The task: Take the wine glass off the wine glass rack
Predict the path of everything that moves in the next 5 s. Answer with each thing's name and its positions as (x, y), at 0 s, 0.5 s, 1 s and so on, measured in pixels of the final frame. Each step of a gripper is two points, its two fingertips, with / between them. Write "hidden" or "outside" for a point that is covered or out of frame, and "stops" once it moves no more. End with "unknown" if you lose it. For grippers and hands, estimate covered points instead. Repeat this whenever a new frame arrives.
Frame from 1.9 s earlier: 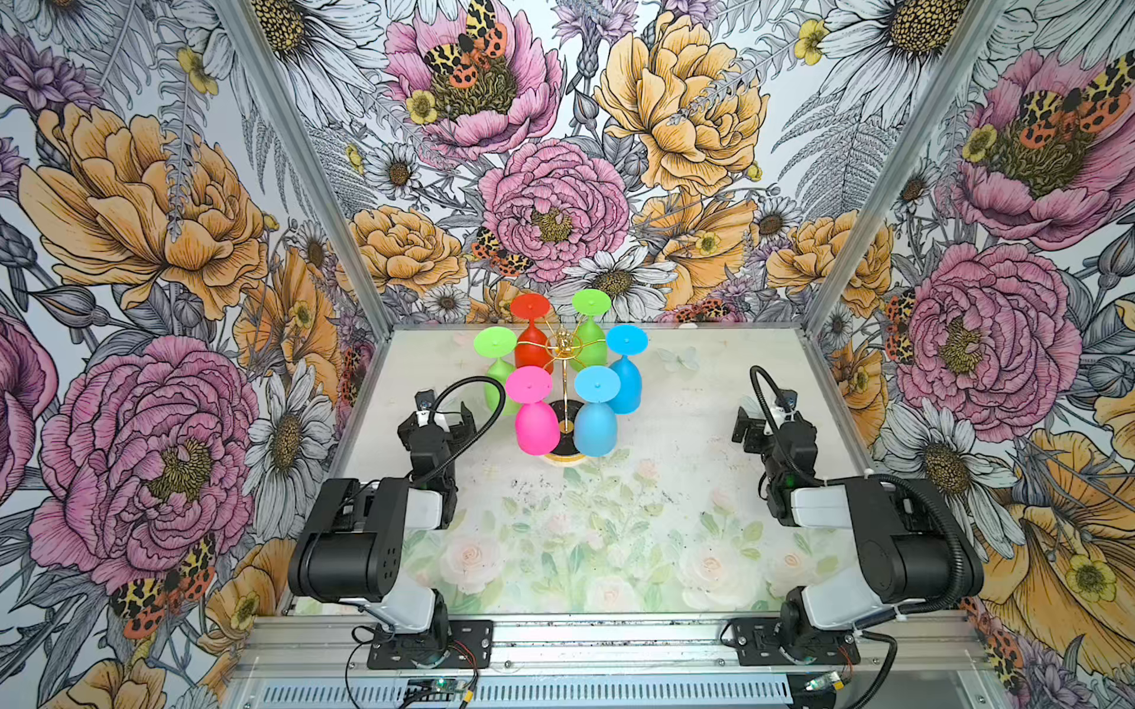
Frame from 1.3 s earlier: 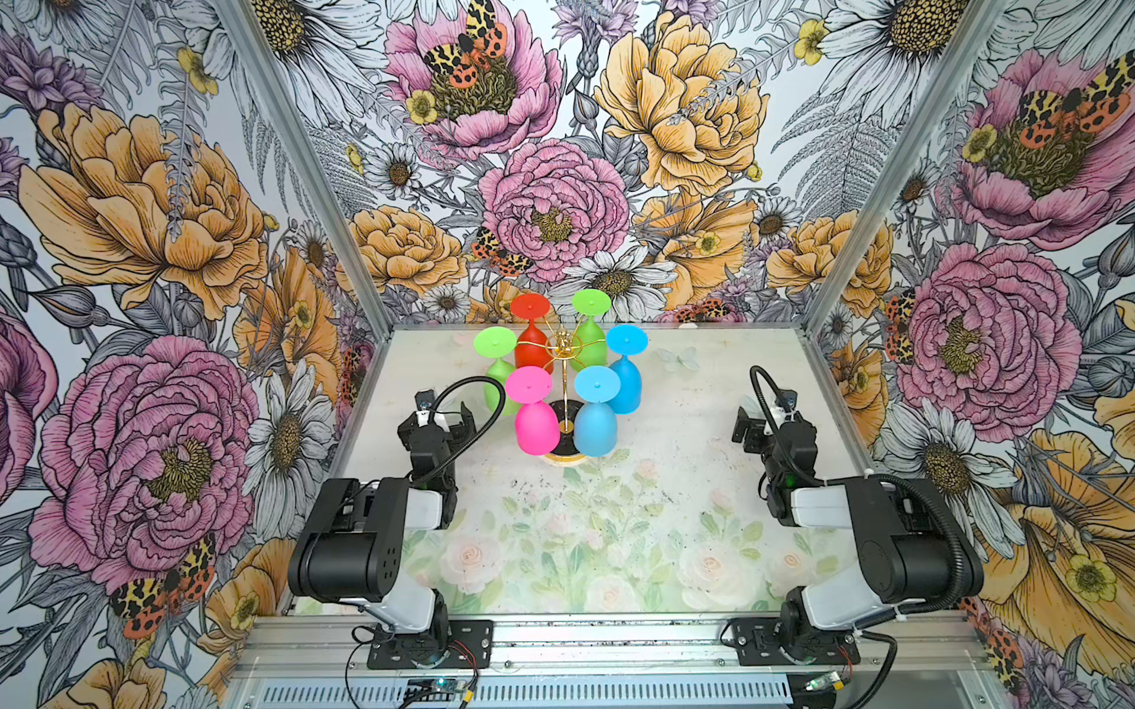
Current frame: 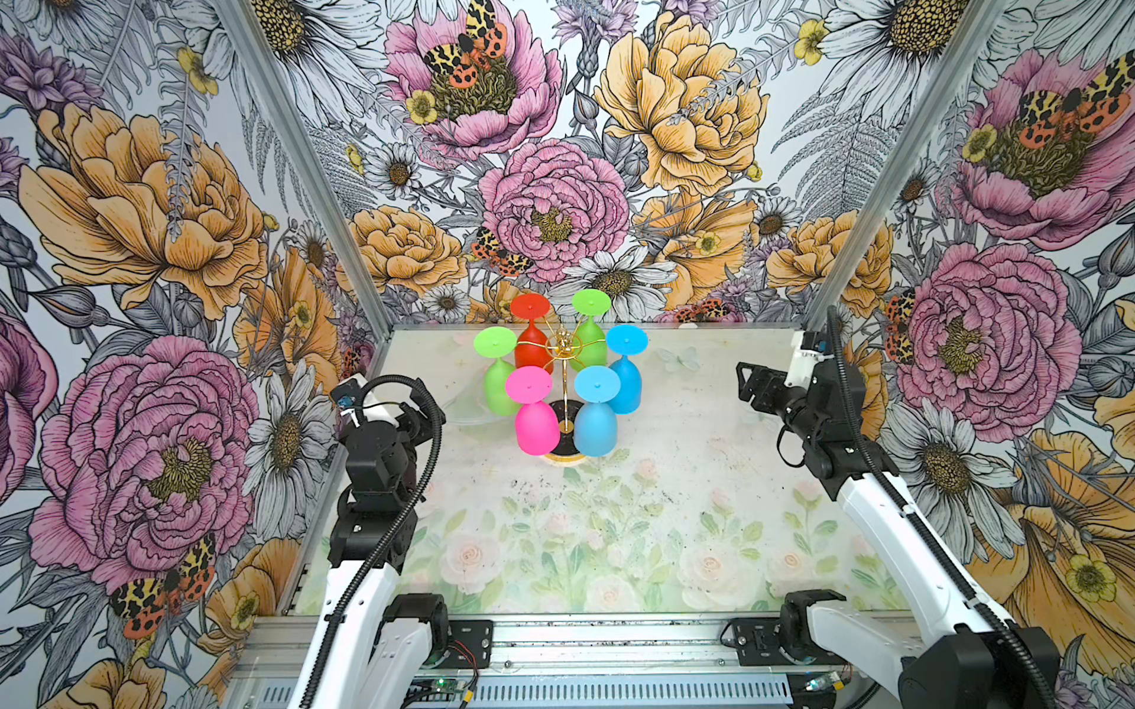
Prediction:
robot's left gripper: (370, 407)/(420, 382) (419, 409)/(469, 402) (455, 417)/(500, 422) stops
robot's right gripper: (739, 366)/(773, 375) (678, 366)/(696, 374) (626, 381)/(640, 387) (615, 381)/(624, 387) (612, 377)/(617, 381) (610, 370)/(611, 371) (608, 367)/(612, 371) (611, 378)/(621, 385) (609, 380)/(616, 384) (612, 376)/(614, 377) (611, 373)/(612, 374)

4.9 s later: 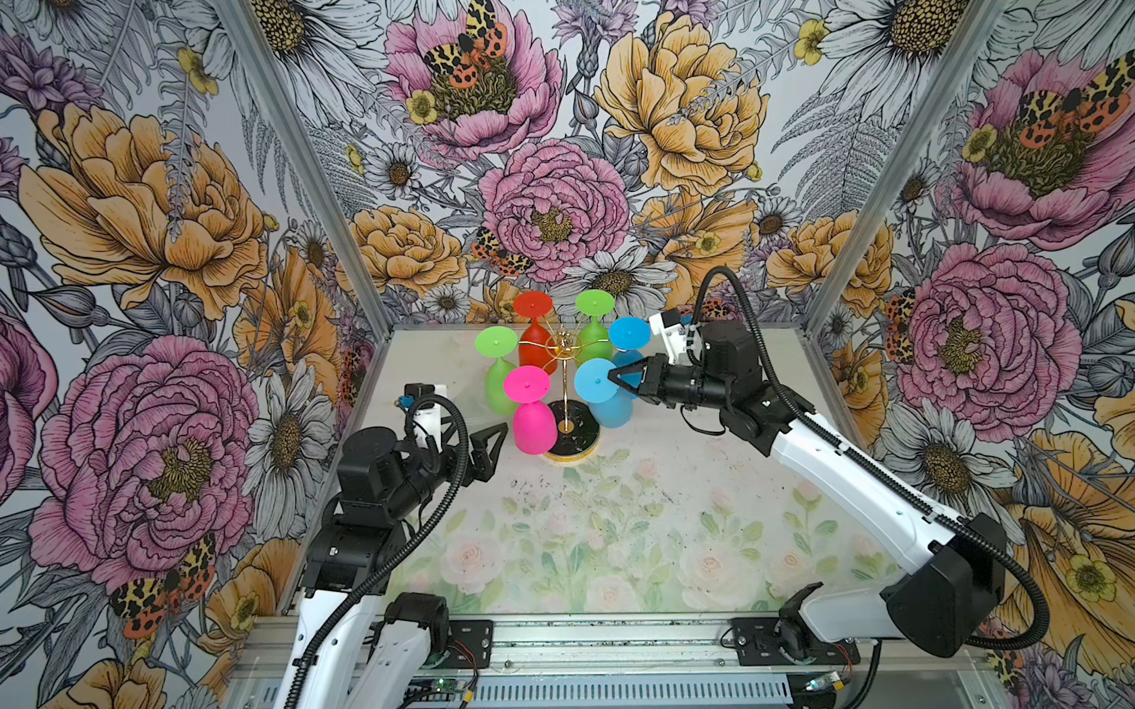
light blue wine glass: (605, 393) (599, 389) (593, 384) (587, 382) (583, 386) (587, 402) (597, 432) (599, 450) stops
robot's left gripper: (461, 419)/(506, 427) (461, 419)/(506, 428) (462, 420)/(506, 429) (461, 422)/(505, 431) (462, 424)/(506, 432) (478, 424)/(517, 430) (519, 436)/(546, 442) (555, 447)/(576, 456) (585, 459)/(597, 466) (594, 464)/(599, 467) (596, 465)/(598, 466)
robot's right gripper: (611, 374)/(612, 374) (610, 367)/(611, 367) (604, 363)/(604, 363) (594, 360)/(594, 360) (587, 367)/(587, 368) (594, 383)/(594, 383) (607, 424)/(607, 424) (609, 445)/(609, 445) stops

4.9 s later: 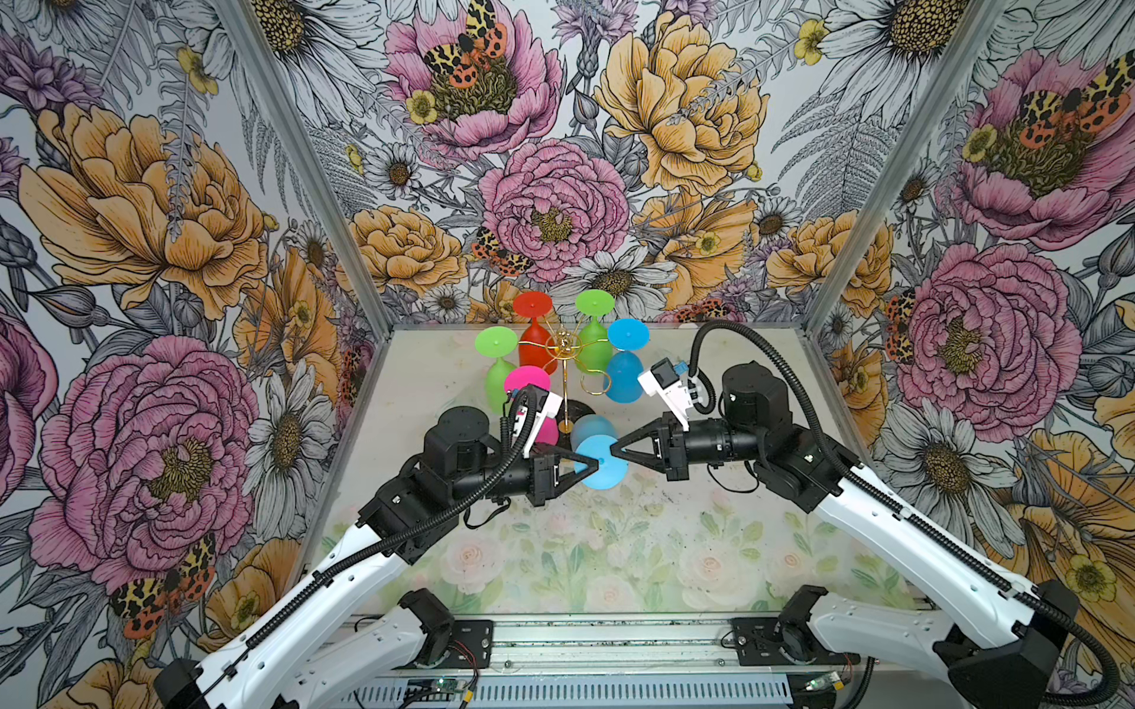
light blue wine glass: (598, 454) (604, 459) (611, 464) (622, 473) (628, 471) (630, 461) (633, 457) stops
robot's left gripper: (595, 465)/(598, 467) (599, 468)/(600, 468) (618, 487)/(619, 488) (635, 514)/(636, 516) (636, 529)/(637, 532) (629, 522)/(629, 524) (619, 512)/(619, 514) (614, 505)/(614, 507) (611, 499)/(610, 501) stops
robot's right gripper: (612, 448)/(613, 447) (621, 448)/(626, 440) (651, 434)/(669, 431) (672, 437)/(696, 438) (678, 429)/(701, 433) (673, 418)/(696, 420) (668, 409)/(690, 410) (659, 409)/(678, 410) (653, 419)/(665, 419) stops

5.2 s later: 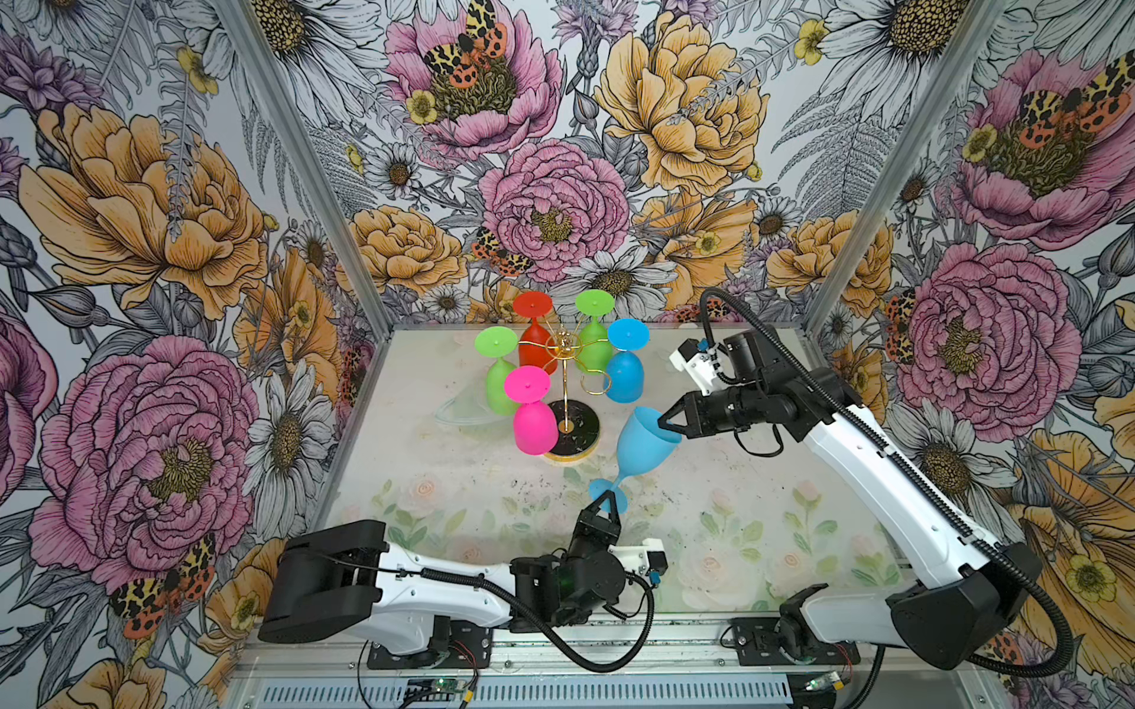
light blue wine glass: (637, 450) (640, 447) (660, 432) (679, 414) (686, 390) (677, 365) (666, 352) (658, 349) (652, 350) stops
robot's left gripper: (612, 492)/(610, 497) (614, 498)/(611, 519) (609, 500)/(616, 537) (575, 472)/(607, 513) (522, 453)/(567, 482) (486, 447)/(536, 466) (466, 447)/(519, 461) (452, 442)/(506, 452) stops
robot's right gripper: (660, 424)/(661, 424) (665, 420)/(666, 420) (684, 408)/(685, 408) (710, 393)/(711, 393) (715, 373)/(716, 373) (701, 348)/(702, 348) (687, 333)/(688, 333) (679, 333)/(680, 333) (672, 333)/(673, 333) stops

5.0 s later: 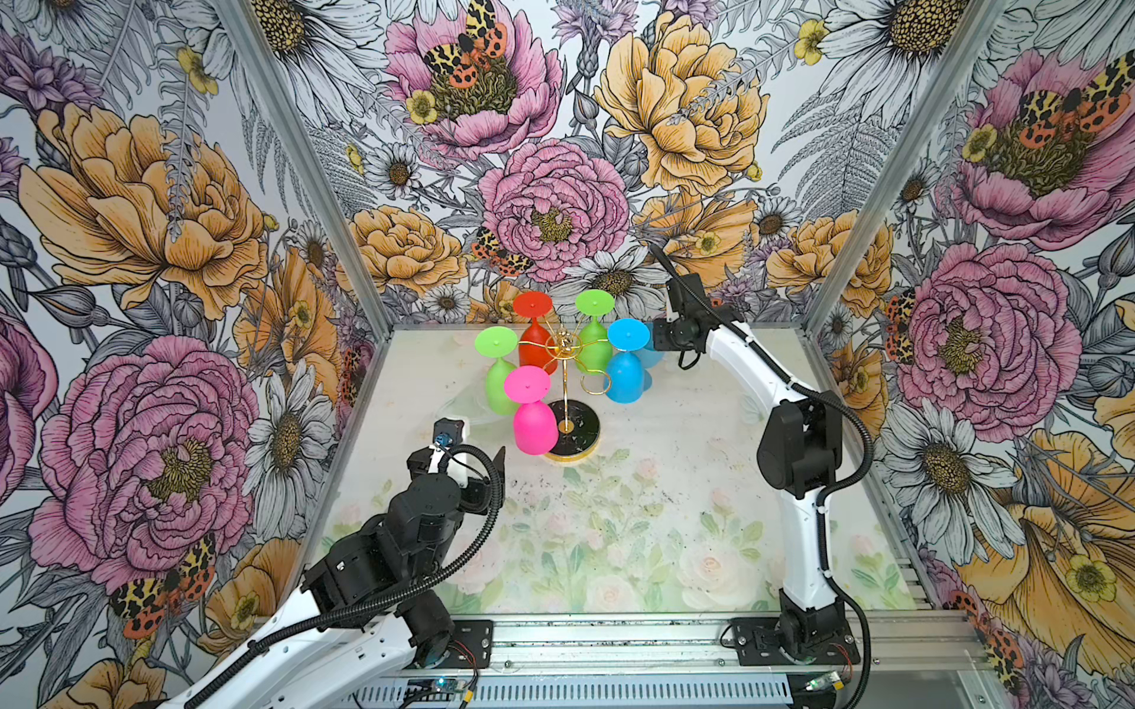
robot's left gripper: (449, 441)/(503, 450) (450, 441)/(504, 450) (451, 442)/(505, 451) (448, 442)/(502, 451) (445, 435)/(499, 441) (446, 427)/(498, 431) stops
robot's right gripper: (664, 337)/(669, 337) (658, 337)/(672, 337) (657, 324)/(679, 324) (680, 317)/(707, 319) (664, 335)/(683, 341) (652, 326)/(666, 335) (646, 327)/(657, 335) (640, 328)/(649, 336) (637, 330)/(643, 336) stops

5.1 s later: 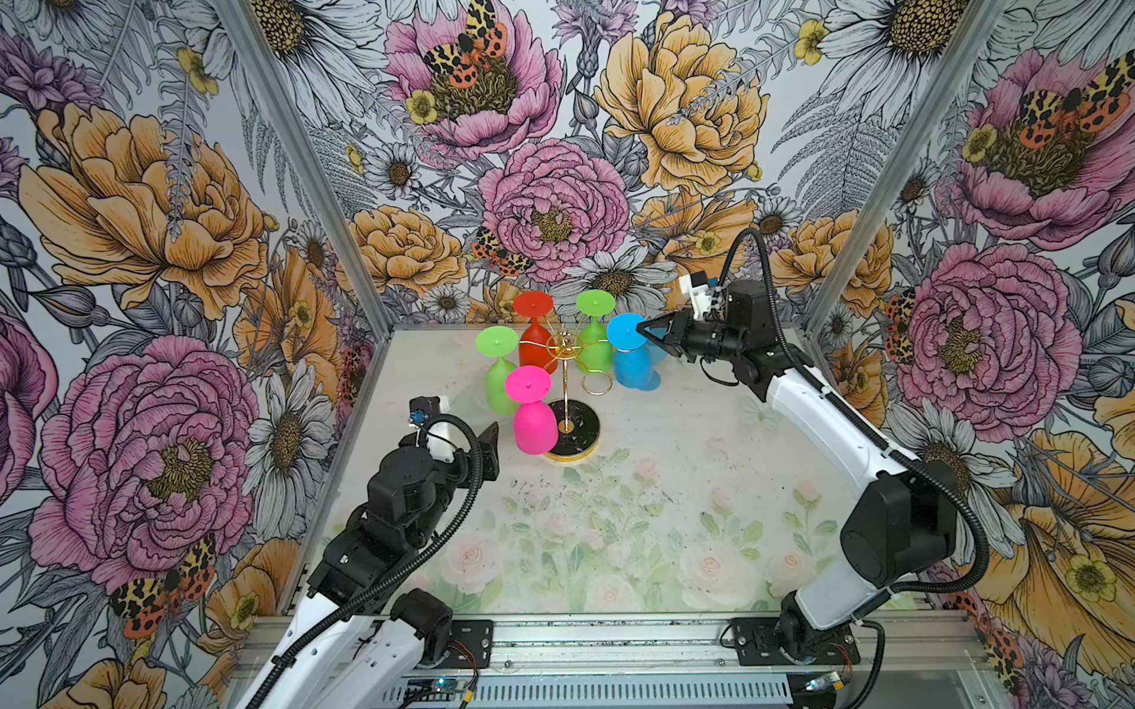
bright blue wine glass: (630, 351) (627, 351) (622, 352) (617, 353) (615, 353) (613, 355) (611, 359) (615, 364) (623, 373) (640, 383) (638, 409)
robot's left gripper: (445, 424)/(496, 426) (445, 424)/(496, 426) (445, 425)/(496, 427) (444, 426)/(495, 427) (444, 426)/(495, 427) (444, 426)/(495, 427) (443, 426)/(494, 427) (445, 426)/(495, 427) (461, 428)/(510, 433) (485, 431)/(528, 441) (512, 439)/(544, 446)
robot's right gripper: (638, 328)/(639, 329) (634, 328)/(634, 329) (628, 331)/(628, 332) (622, 334)/(622, 334) (620, 335)/(621, 335) (618, 337)/(618, 337) (615, 339)/(616, 339) (620, 345)/(621, 345) (629, 357)/(629, 357) (653, 373)/(653, 373) (656, 412)/(657, 412)

